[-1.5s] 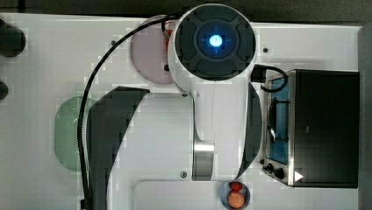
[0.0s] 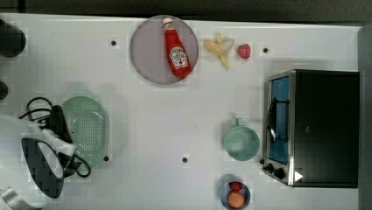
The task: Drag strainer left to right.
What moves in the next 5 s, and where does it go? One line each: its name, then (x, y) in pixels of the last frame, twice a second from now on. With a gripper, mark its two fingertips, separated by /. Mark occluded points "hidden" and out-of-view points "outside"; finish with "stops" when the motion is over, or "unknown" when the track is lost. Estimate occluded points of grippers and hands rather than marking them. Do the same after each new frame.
green oval strainer: (82, 134) (82, 134) (82, 134) (86, 130) (85, 129) (95, 133) (117, 131) (137, 129) (154, 128) (178, 126) (193, 128)
gripper: (75, 162)/(65, 132) (67, 156)/(63, 129) (85, 145)/(85, 121) (106, 134)/(108, 110) (105, 136)/(106, 112) (115, 141)/(116, 118) (136, 136)/(136, 112) (156, 138)/(156, 115) (172, 135)/(172, 111) (194, 133)/(194, 110) (209, 135)/(208, 112)

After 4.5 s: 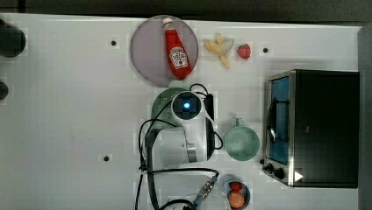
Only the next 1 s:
green oval strainer: (178, 126) (193, 128) (198, 131)
gripper: (193, 133)/(193, 109) (208, 135)/(207, 112) (215, 139)/(214, 116)

